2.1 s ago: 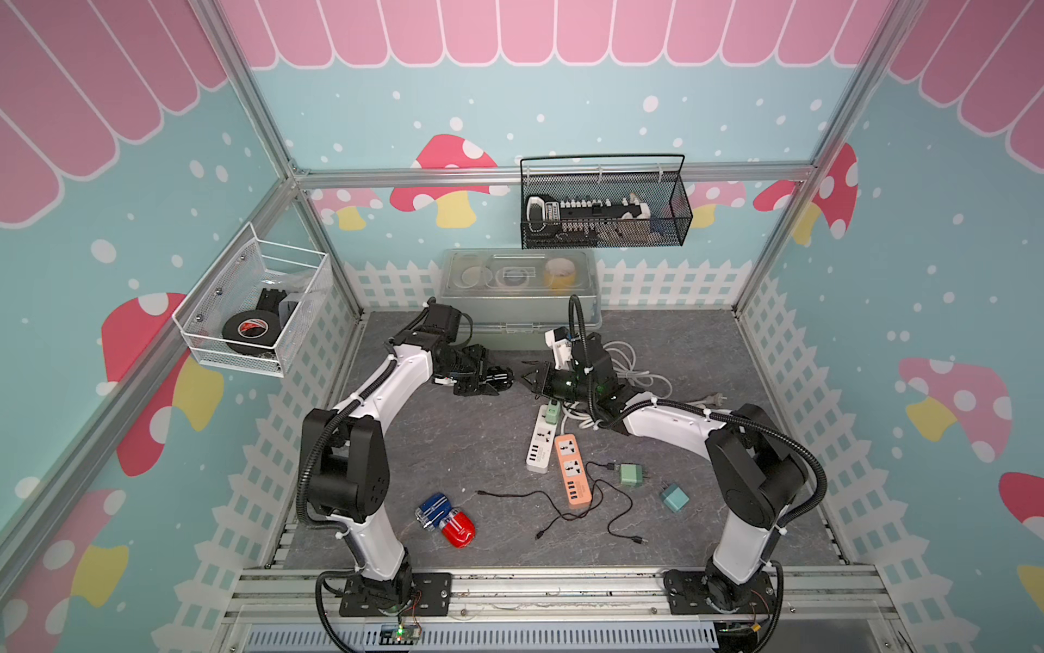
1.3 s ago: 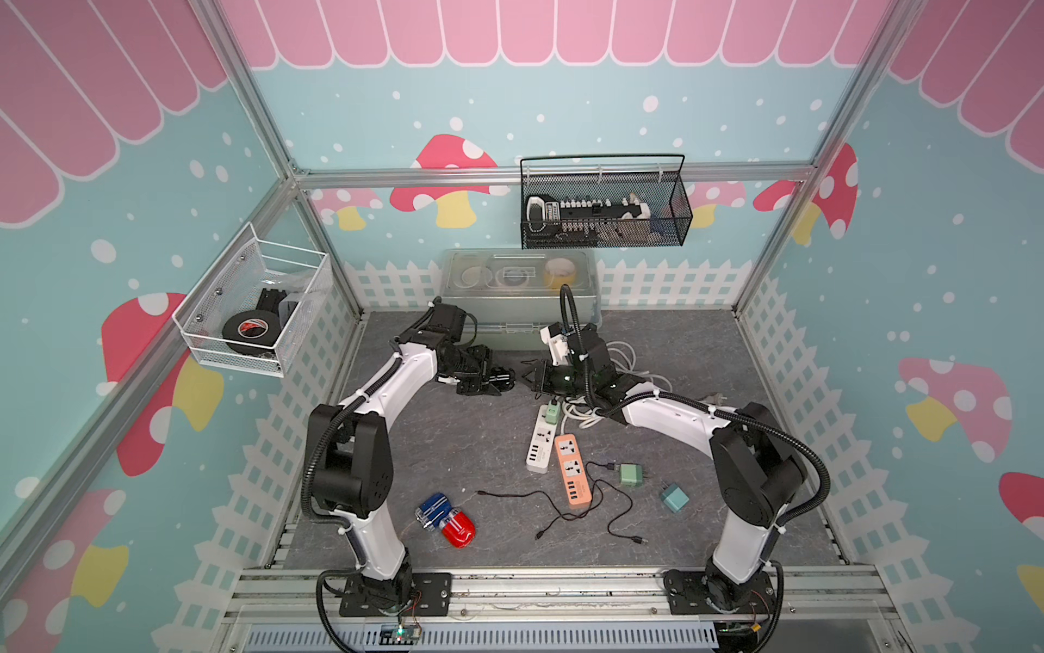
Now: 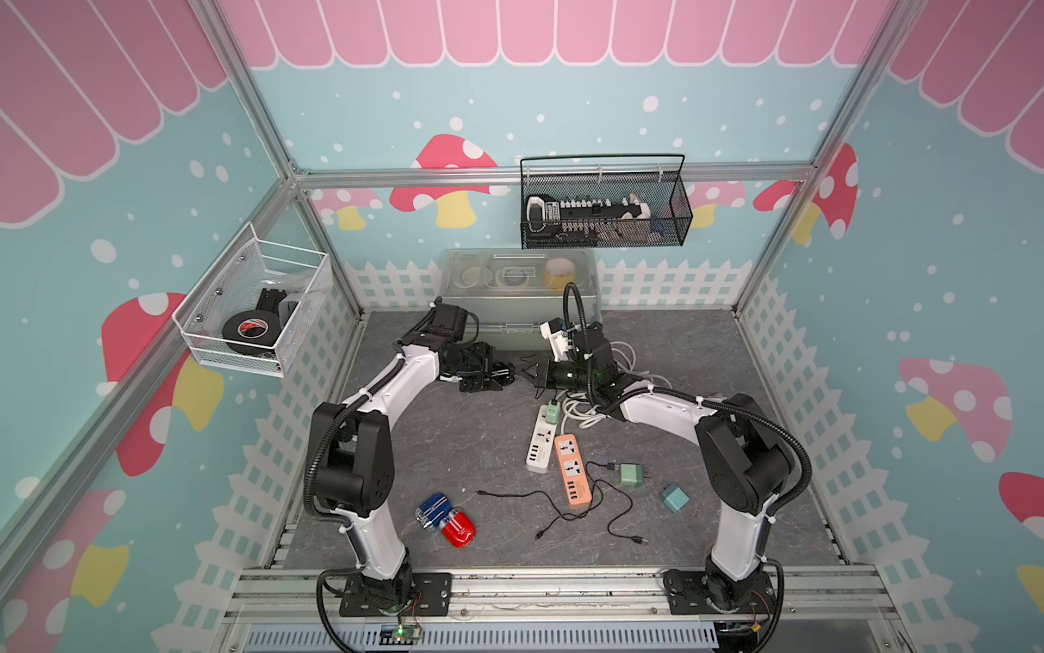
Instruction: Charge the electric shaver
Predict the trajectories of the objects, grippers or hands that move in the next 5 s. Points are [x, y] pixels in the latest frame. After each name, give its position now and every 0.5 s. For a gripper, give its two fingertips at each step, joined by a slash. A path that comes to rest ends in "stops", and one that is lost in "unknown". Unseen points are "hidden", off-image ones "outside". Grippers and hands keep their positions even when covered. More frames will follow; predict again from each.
black electric shaver: [498, 374] [499, 377] [502, 384] [504, 385] [494, 375] [463, 385] [458, 401] [456, 410] [457, 411] [457, 411] hidden
black shaver charging cable: [535, 384] [537, 385] [537, 387] [537, 387] [533, 384] [522, 385] [518, 391] stops
robot's left gripper: [503, 385]/[504, 365] [504, 388]/[504, 368] [506, 393]/[505, 373] [508, 397]/[506, 376] [501, 388]/[499, 367] [465, 394]/[466, 374] [453, 418]/[457, 400] [454, 421]/[458, 402] [455, 419]/[463, 390] [461, 411]/[477, 381] [474, 416]/[496, 391]
robot's right gripper: [515, 370]/[516, 370] [518, 372]/[519, 373] [519, 375]/[520, 375] [521, 379]/[522, 379] [517, 380]/[534, 391] [537, 371]/[557, 380] [559, 384]/[583, 392] [572, 399]/[598, 407] [588, 415]/[614, 422] [607, 448]/[624, 463] [607, 454]/[615, 472]

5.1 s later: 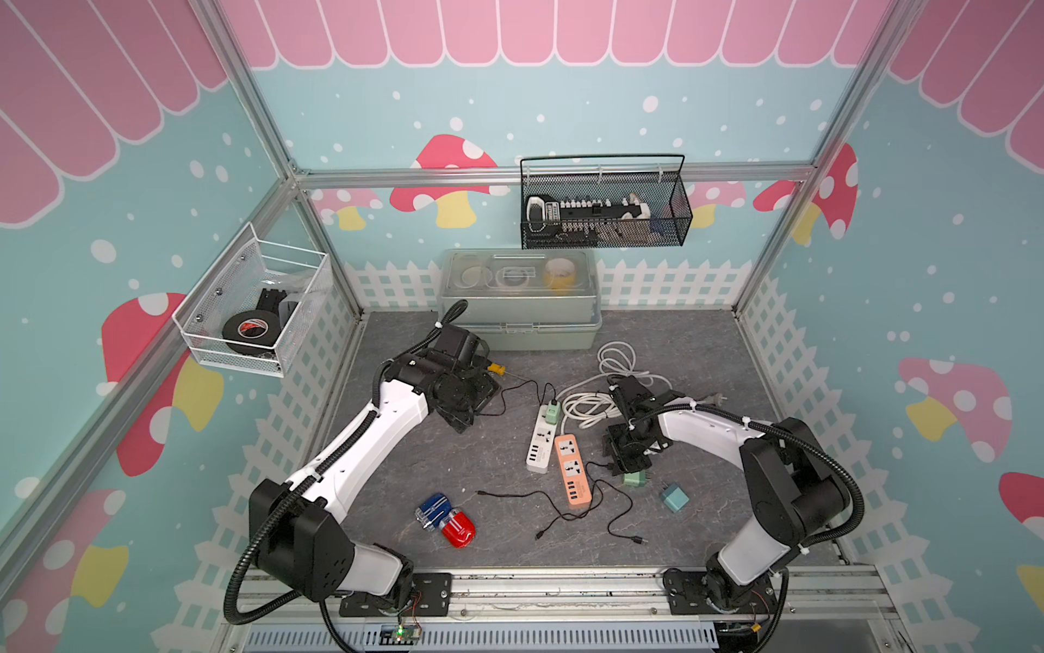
black USB cable: [555, 495] [555, 495] [553, 473] [552, 451] [553, 438] stops
robot's left gripper: [473, 417]/[496, 392] [474, 412]/[497, 388] [475, 401]/[494, 381] [539, 391]/[552, 361] [595, 395]/[595, 367] [602, 371]/[602, 370] stops
robot's right gripper: [606, 456]/[614, 473] [608, 458]/[611, 469] [612, 461]/[612, 463] [606, 382]/[606, 383] [605, 372]/[605, 373] [605, 371]/[605, 372] [609, 364]/[607, 384] [612, 371]/[612, 373] stops

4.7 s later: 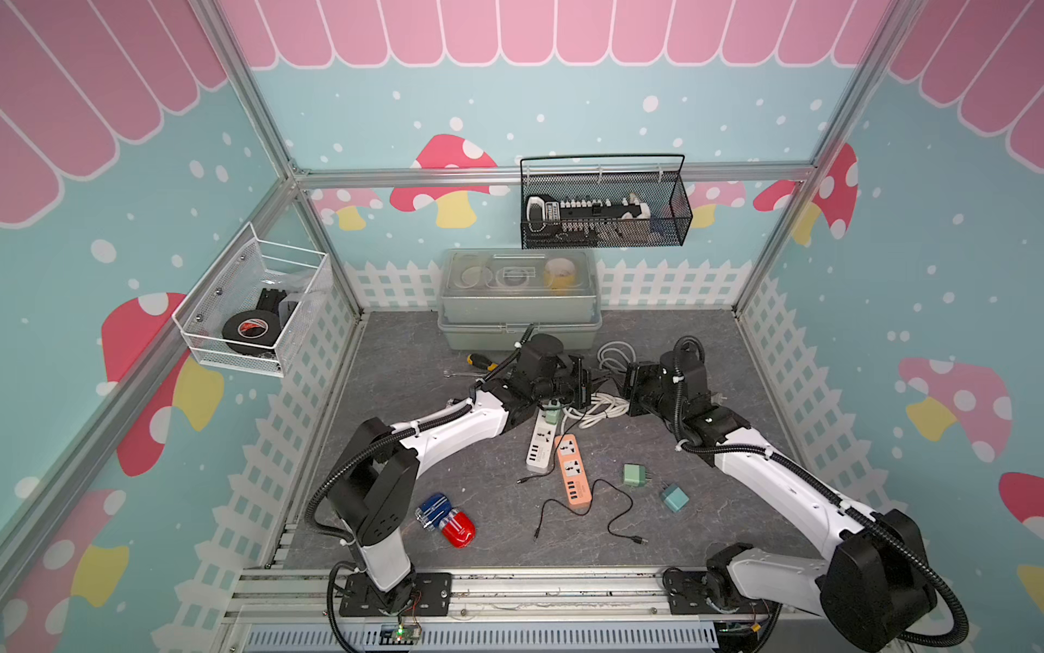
black USB cable: [556, 428] [555, 433] [551, 446] [549, 451] [548, 452] [548, 445] [536, 422] [533, 401] stops
green USB charger: [633, 473] [633, 473] [633, 473] [633, 473] [631, 472] [629, 415] [616, 355] [608, 335] [601, 338] [597, 343] [596, 347]
robot's left gripper: [609, 375]/[609, 374] [606, 380]/[606, 379] [589, 401]/[589, 401] [585, 402]/[585, 401] [582, 404]/[582, 403] [575, 395]/[575, 394] [575, 352]/[575, 352] [580, 339]/[580, 338] stops
robot's right gripper: [613, 371]/[613, 373] [617, 371]/[615, 389] [634, 443]/[638, 476] [634, 457]/[638, 487] [634, 463]/[638, 487] [632, 421]/[635, 436] [618, 334]/[618, 346] [616, 321]/[613, 333] [609, 327]/[605, 339] [604, 332]/[601, 344] [602, 336]/[600, 348]

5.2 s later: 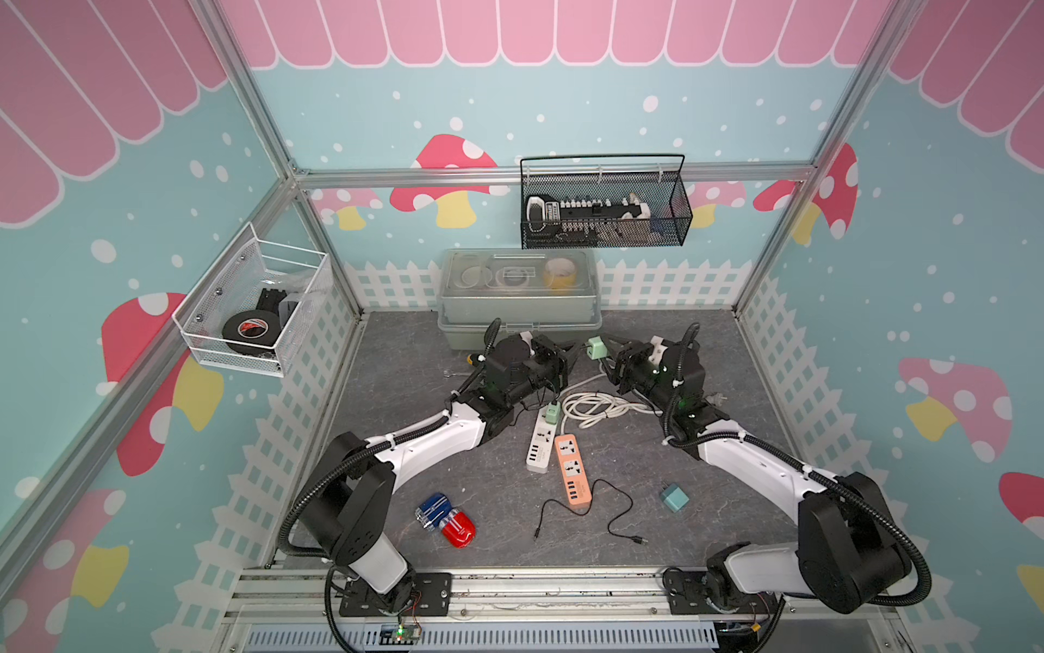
black USB cable: [535, 395] [535, 395] [535, 395] [536, 394] [534, 400] [529, 412] [524, 424] [523, 427] [522, 429] [522, 432] [521, 439]
green USB charger: [595, 348] [594, 348] [593, 349] [590, 346] [585, 352] [577, 366] [569, 380] [563, 383] [557, 384] [552, 390] [549, 405]
robot's left gripper: [582, 344]/[582, 343] [582, 345]/[582, 345] [581, 346]/[581, 346] [581, 341]/[581, 340] [564, 365]/[572, 340] [541, 386]/[561, 380] [549, 391]/[572, 389] [560, 386]/[574, 385] [566, 389]/[573, 388] [537, 394]/[545, 392] [503, 418]/[513, 418]
robot's right gripper: [602, 337]/[600, 350] [600, 337]/[597, 350] [599, 339]/[596, 351] [595, 334]/[593, 347] [579, 346]/[578, 360] [571, 357]/[571, 373] [567, 370]/[568, 386] [568, 373]/[568, 389] [569, 375]/[570, 392] [586, 365]/[593, 397] [587, 383]/[609, 399]

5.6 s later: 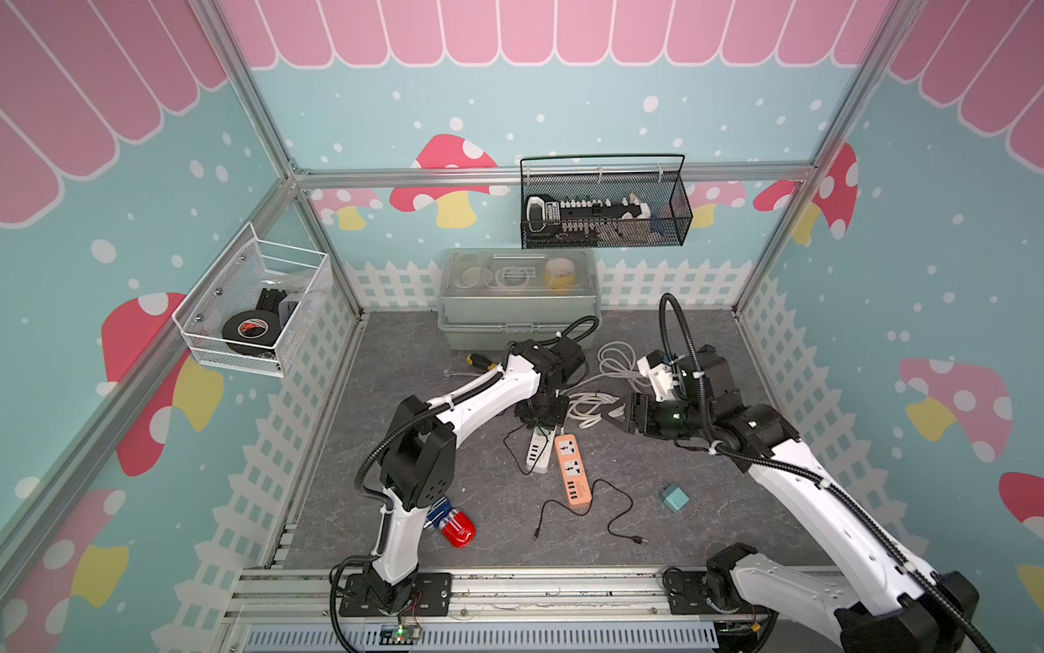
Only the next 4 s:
robot's left gripper: [540, 425]/[548, 427] [545, 427]/[553, 429] [544, 430]/[553, 432] [545, 430]/[553, 433] [545, 430]/[554, 433] [544, 433]/[553, 435] [542, 433]/[560, 437] [534, 424]/[558, 426] [495, 445]/[513, 433]

